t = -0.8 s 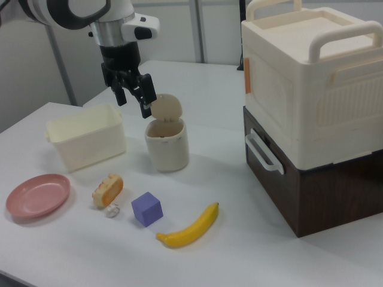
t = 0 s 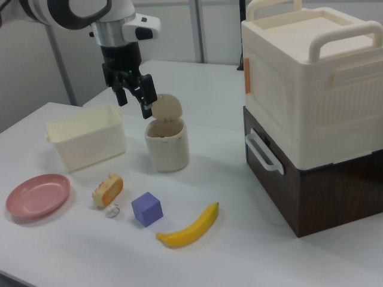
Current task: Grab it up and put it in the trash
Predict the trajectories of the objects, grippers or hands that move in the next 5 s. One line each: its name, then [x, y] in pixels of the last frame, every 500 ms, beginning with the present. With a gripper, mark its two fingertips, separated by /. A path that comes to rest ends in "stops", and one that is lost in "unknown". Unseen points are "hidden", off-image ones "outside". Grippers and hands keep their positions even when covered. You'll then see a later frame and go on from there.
gripper: [149, 117]/[126, 106] [149, 117]/[126, 106] [149, 117]/[126, 107] [138, 113]/[118, 102] [136, 111]/[117, 100] [135, 111]/[115, 100] [128, 114]/[108, 103] [120, 140]/[98, 133] [128, 170]/[104, 167] [136, 194]/[111, 194] [130, 206]/[106, 208]

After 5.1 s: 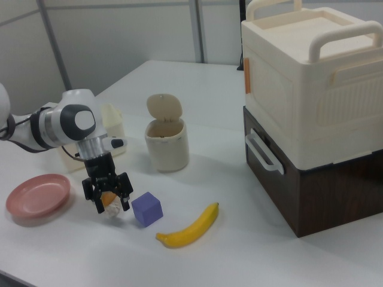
crumpled white paper ball: [112, 210] [113, 210] [114, 210] [115, 210] [127, 196] [143, 165] [159, 132] [163, 130] [166, 129] hidden hidden
toy bread roll: [108, 191] [108, 191] [109, 191] [109, 191] [118, 187] [124, 187] [130, 188] stops
gripper: [128, 211]/[105, 214] [130, 210]/[107, 214] [120, 207]/[104, 210] [125, 213]/[114, 216] [133, 203]/[126, 205] [152, 153]/[146, 153] [162, 139]/[158, 137] [169, 125]/[165, 122] [168, 126]/[164, 123] [171, 126]/[158, 116] [161, 110]/[147, 98]

